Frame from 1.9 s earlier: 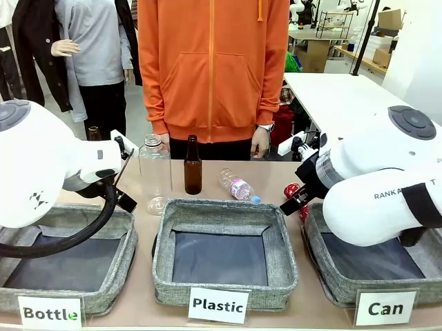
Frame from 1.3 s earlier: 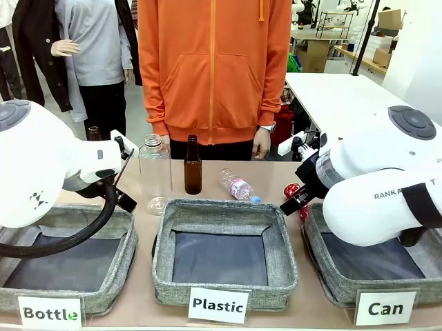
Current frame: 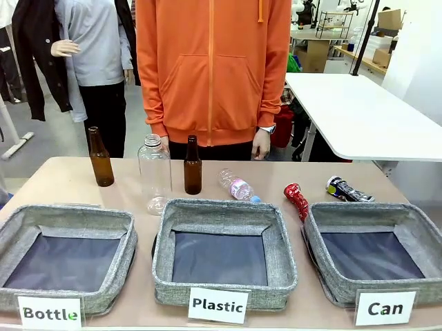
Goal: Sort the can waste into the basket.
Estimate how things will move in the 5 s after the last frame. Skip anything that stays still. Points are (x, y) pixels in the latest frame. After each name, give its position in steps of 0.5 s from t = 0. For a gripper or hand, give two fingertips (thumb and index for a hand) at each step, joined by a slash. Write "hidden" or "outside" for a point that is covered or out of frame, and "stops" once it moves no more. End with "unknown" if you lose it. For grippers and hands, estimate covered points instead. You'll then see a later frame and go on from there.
small water bottle with pink label: (239, 187) (239, 187) (239, 187) (239, 155) (239, 46) (234, 140) (236, 223) (231, 255) (229, 255) (236, 256) (233, 255)
hand on the left: (167, 150)/(162, 155) (166, 150)/(161, 155) (165, 150)/(160, 155) (161, 148)/(156, 153) (162, 149)/(157, 154) (161, 148)/(156, 153) (156, 141)/(152, 146) (153, 143)/(148, 148) (152, 147)/(148, 153) (155, 146)/(150, 151) (146, 141)/(140, 146)
hand on the right: (253, 155)/(258, 159) (252, 153)/(258, 156) (242, 159)/(259, 169) (226, 155)/(253, 157) (223, 51)/(256, 48) (222, 143)/(247, 154) (219, 220)/(252, 230) (231, 180)/(253, 184) (247, 122)/(252, 123) (252, 150)/(256, 154) (242, 157)/(247, 160)
robot's right gripper: outside outside outside outside/(421, 138) (365, 158)/(328, 159) (351, 170)/(318, 172) (427, 176)/(404, 165) outside (402, 165)/(380, 156) (326, 175)/(297, 181) (325, 176)/(296, 183)

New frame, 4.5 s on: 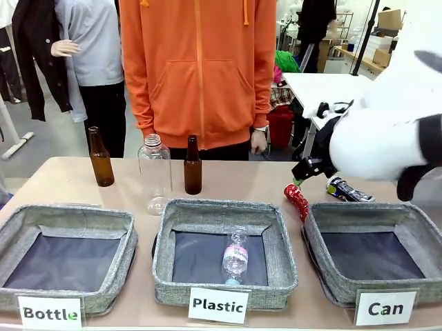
brown glass bottle: (101, 159) (101, 159) (101, 159) (116, 95) (131, 30) (117, 80) (73, 246) (85, 256) stops
crushed red can: (299, 203) (299, 203) (299, 203) (300, 202) (302, 202) (304, 196) (309, 181) (387, 184) (425, 199) (405, 204) (392, 221)
hand on the left: (155, 146)/(150, 151) (146, 141)/(140, 146) (119, 167)/(90, 175) (122, 102)/(117, 106) (125, 37)/(144, 37) (115, 87)/(122, 82) (86, 248)/(51, 242) (92, 240)/(66, 245) (118, 113)/(106, 119) (146, 147)/(142, 152) (153, 147)/(148, 152)
hand on the right: (252, 150)/(256, 154) (242, 157)/(247, 160) (251, 158)/(256, 161) (248, 158)/(254, 161) (246, 159)/(252, 161) (245, 157)/(251, 159) (244, 151)/(249, 154) (241, 152)/(247, 154) (239, 157)/(244, 159) (240, 157)/(245, 160) (244, 159)/(249, 161)
robot's right gripper: (326, 175)/(297, 181) (325, 176)/(296, 183) (312, 191)/(286, 198) (306, 200)/(288, 205) (300, 201)/(294, 203) (300, 200)/(293, 202) (304, 181)/(298, 182) (374, 187)/(367, 187) (419, 204)/(412, 205) (392, 206)/(386, 208) (385, 220)/(371, 224)

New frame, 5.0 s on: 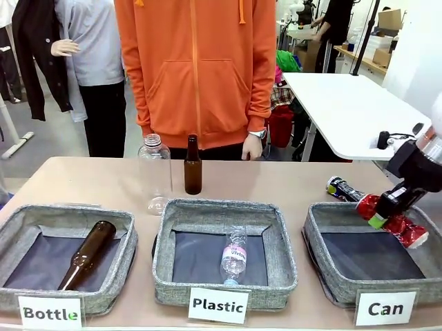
brown glass bottle: (193, 168) (193, 168) (193, 168) (197, 137) (205, 86) (189, 71) (90, 193) (44, 255) (47, 257) (50, 259) (53, 260)
crushed red can: (392, 221) (361, 246) (349, 256) stops
hand on the right: (244, 159)/(249, 161) (211, 148)/(218, 167) (197, 150)/(199, 173) (201, 123)/(195, 147) (210, 69)/(196, 97) (193, 55)/(179, 83) (84, 184)/(93, 203) (61, 249)/(42, 253) (128, 212)/(117, 217) (195, 175)/(192, 180) (248, 148)/(252, 152)
robot's right gripper: (385, 220)/(371, 224) (383, 218)/(366, 223) (386, 216)/(365, 211) (430, 194)/(436, 154) (426, 197)/(428, 159) (429, 198)/(431, 159) (434, 192)/(427, 163) (397, 174)/(369, 166) (376, 172)/(347, 168) (368, 173)/(340, 170) (357, 185)/(330, 184)

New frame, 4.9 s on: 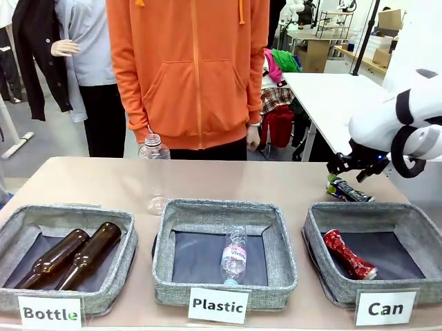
large clear plastic bottle: (155, 175) (155, 175) (155, 175) (157, 76) (159, 26) (169, 74) (207, 223) (202, 236) (197, 249) stops
crushed red can: (349, 256) (349, 256) (349, 256) (349, 256) (349, 256) (349, 256) (349, 256) (349, 256) (349, 256) (343, 256) (340, 256)
crushed black can: (349, 192) (349, 192) (349, 192) (347, 193) (347, 193) (356, 171) (410, 193) (409, 205) (407, 217) (384, 237) (370, 250)
hand on the left: (149, 148)/(144, 153) (155, 136)/(146, 142) (170, 165)/(141, 182) (150, 85)/(173, 91) (144, 42)/(182, 37) (161, 63)/(168, 103) (219, 205)/(181, 232) (195, 167)/(174, 183) (172, 128)/(168, 133) (162, 145)/(157, 149) (152, 154)/(148, 157)
hand on the right: (248, 146)/(251, 150) (247, 156)/(253, 159) (250, 156)/(255, 160) (250, 158)/(256, 161) (249, 159)/(256, 161) (249, 158)/(256, 161) (252, 153)/(256, 158) (250, 155)/(255, 159) (247, 157)/(253, 160) (248, 158)/(254, 160) (250, 155)/(255, 158)
robot's right gripper: (357, 182)/(330, 180) (360, 191)/(333, 191) (347, 194)/(334, 194) (340, 196)/(337, 196) (343, 195)/(332, 195) (350, 170)/(338, 171) (397, 194)/(390, 194) (412, 220)/(407, 224) (407, 209)/(401, 215) (411, 204)/(400, 213) (420, 213)/(418, 198)

